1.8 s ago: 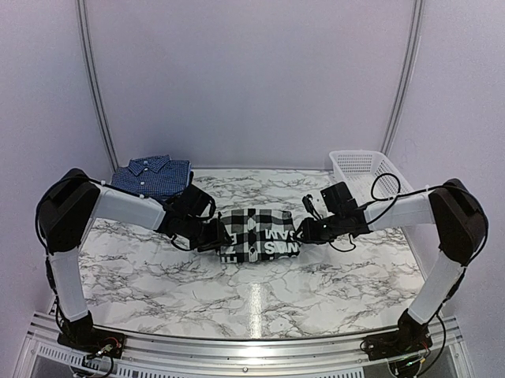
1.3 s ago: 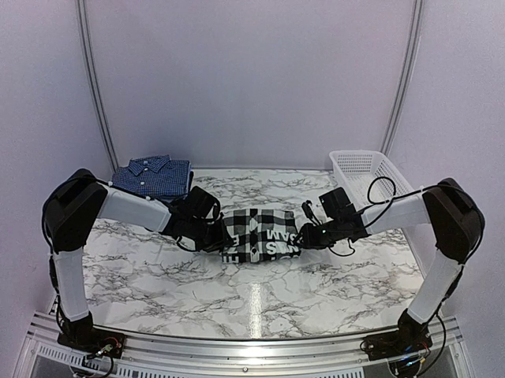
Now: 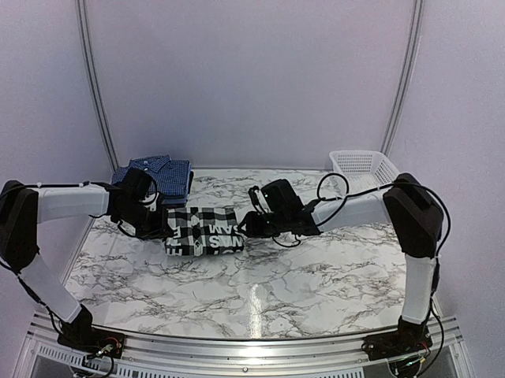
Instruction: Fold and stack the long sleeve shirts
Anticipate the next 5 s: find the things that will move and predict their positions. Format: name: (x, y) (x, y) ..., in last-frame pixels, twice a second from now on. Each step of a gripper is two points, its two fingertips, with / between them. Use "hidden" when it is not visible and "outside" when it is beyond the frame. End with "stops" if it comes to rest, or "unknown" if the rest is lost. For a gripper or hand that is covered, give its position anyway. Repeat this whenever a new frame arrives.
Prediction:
black and white plaid shirt: (204, 232) (221, 234) (239, 236) (256, 239) (256, 239) (256, 239) (257, 239) (257, 239) (257, 241) (256, 247) (255, 256)
robot's left gripper: (171, 234)/(171, 234) (157, 231)/(157, 231) (204, 191)/(204, 191) (283, 236)/(296, 234) (229, 204)/(250, 199) (205, 259)/(223, 256) (222, 252)/(233, 250) (220, 260)/(234, 260) (225, 258)/(232, 259) (225, 263)/(225, 263) (202, 270)/(219, 269)
robot's right gripper: (239, 229)/(245, 230) (217, 241)/(222, 241) (213, 248)/(223, 248) (298, 224)/(312, 228) (286, 234)/(302, 236) (282, 247)/(299, 246) (283, 252)/(298, 251) (286, 259)/(299, 258) (290, 261)/(296, 261) (289, 272)/(289, 272) (289, 280)/(301, 278)

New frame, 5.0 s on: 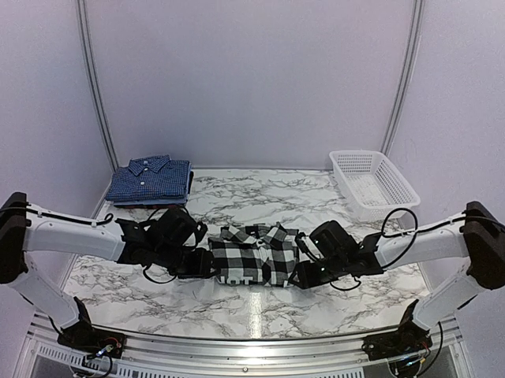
robot's left gripper: (204, 272)/(220, 271) (195, 247)/(211, 244) (208, 244)/(219, 240) (216, 240)/(222, 238) (217, 240)/(220, 239) (227, 227)/(229, 226) (230, 225)/(236, 224) (205, 229)/(214, 225) (215, 250)/(221, 247) (220, 258)/(223, 256) (221, 260)/(223, 259)
robot's right gripper: (289, 281)/(300, 278) (280, 246)/(295, 244) (275, 227)/(288, 226) (270, 221)/(282, 220) (278, 224)/(278, 224) (286, 206)/(286, 206) (300, 221)/(300, 221) (278, 209)/(292, 207) (223, 221)/(236, 217) (226, 225)/(236, 222) (227, 229)/(235, 227)

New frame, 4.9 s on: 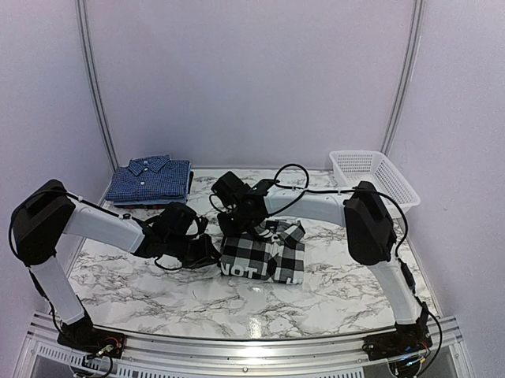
black and white plaid shirt: (262, 251) (263, 251) (259, 249) (259, 249) (258, 250) (257, 252) (256, 253) (255, 253) (256, 253) (265, 252) (301, 253)
robot's left gripper: (221, 260)/(223, 259) (224, 262)/(224, 262) (222, 272)/(223, 272) (215, 258)/(222, 255) (222, 261)/(228, 258) (223, 264)/(223, 264) (220, 268)/(220, 268) (218, 265)/(219, 265) (190, 223)/(200, 218) (172, 201)/(183, 196) (171, 195)/(182, 188)
robot's right gripper: (227, 230)/(236, 227) (230, 226)/(230, 226) (221, 227)/(228, 225) (224, 209)/(236, 207) (238, 222)/(247, 220) (236, 225)/(240, 224) (241, 217)/(241, 217) (237, 213)/(249, 211) (235, 244)/(250, 239) (243, 257)/(261, 252) (286, 256)/(305, 252)

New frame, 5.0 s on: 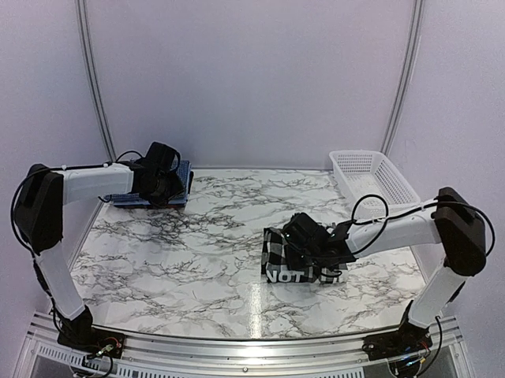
folded stack with blue checked shirt: (150, 182) (150, 182) (150, 182) (150, 182) (154, 184) (171, 196) (191, 209) stops
robot's left gripper: (170, 196)/(181, 189) (184, 205)/(194, 196) (177, 212)/(186, 204) (180, 206)/(180, 206) (184, 210)/(184, 210) (208, 224)/(208, 224) (234, 240)/(236, 239) (249, 238)/(267, 233) (256, 258)/(275, 256) (260, 263)/(276, 260) (266, 262)/(278, 259)
robot's right gripper: (288, 255)/(308, 252) (285, 216)/(313, 214) (290, 196)/(318, 195) (293, 202)/(320, 202) (293, 209)/(321, 208) (298, 218)/(325, 216) (315, 229)/(342, 228) (332, 231)/(358, 235) (340, 247)/(362, 255) (338, 249)/(358, 257) (334, 253)/(346, 259)

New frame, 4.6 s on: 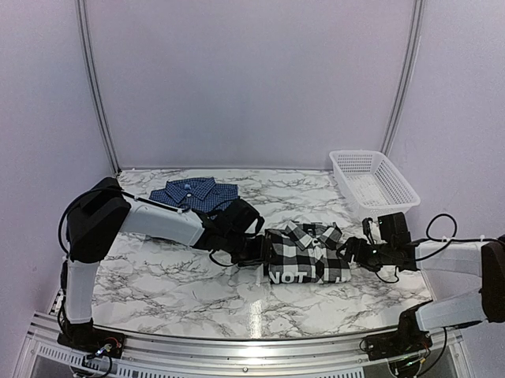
black and white plaid shirt: (306, 254) (306, 254) (306, 252) (306, 251) (306, 239) (271, 209) (217, 186) (185, 192) (185, 199) stops
robot's left gripper: (261, 262)/(277, 260) (267, 262)/(278, 259) (274, 262)/(278, 261) (276, 259)/(276, 259) (275, 246)/(275, 246) (252, 205)/(252, 205) (179, 177)/(179, 177) (157, 191)/(157, 191) (157, 204)/(158, 204) (146, 204)/(158, 197) (160, 190)/(183, 183)
robot's right gripper: (337, 251)/(356, 259) (334, 254)/(345, 259) (334, 254)/(337, 256) (334, 248)/(334, 248) (333, 233)/(333, 233) (301, 195)/(301, 195) (228, 175)/(228, 175) (211, 186)/(211, 186) (213, 201)/(220, 203) (219, 207)/(232, 210) (247, 205)/(269, 209)

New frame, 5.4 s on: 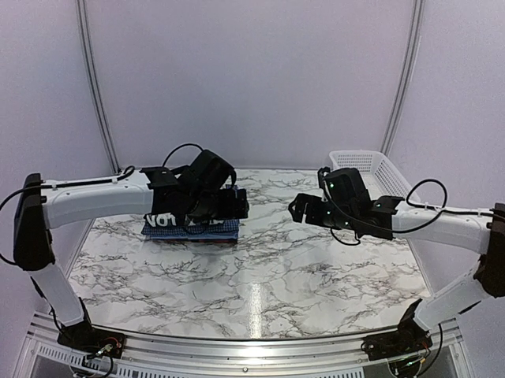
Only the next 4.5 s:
black and white plaid shirt: (185, 201) (185, 201) (184, 200) (174, 195) (149, 182) (140, 176) stops
folded stack with blue checked shirt: (192, 209) (192, 209) (191, 209) (179, 204) (153, 191) (143, 185) stops
robot's left gripper: (215, 211)/(248, 208) (257, 232)/(288, 232) (238, 233)/(267, 229) (223, 229)/(250, 224) (192, 212)/(216, 206) (175, 202)/(198, 195) (177, 194)/(200, 189) (185, 180)/(212, 178) (166, 193)/(193, 191) (161, 195)/(188, 191)
robot's right gripper: (289, 207)/(317, 213) (319, 208)/(348, 216) (323, 212)/(352, 220) (322, 214)/(351, 222) (321, 215)/(350, 223) (320, 217)/(349, 224) (318, 220)/(348, 226) (320, 202)/(350, 208) (323, 194)/(354, 199) (331, 188)/(362, 194)

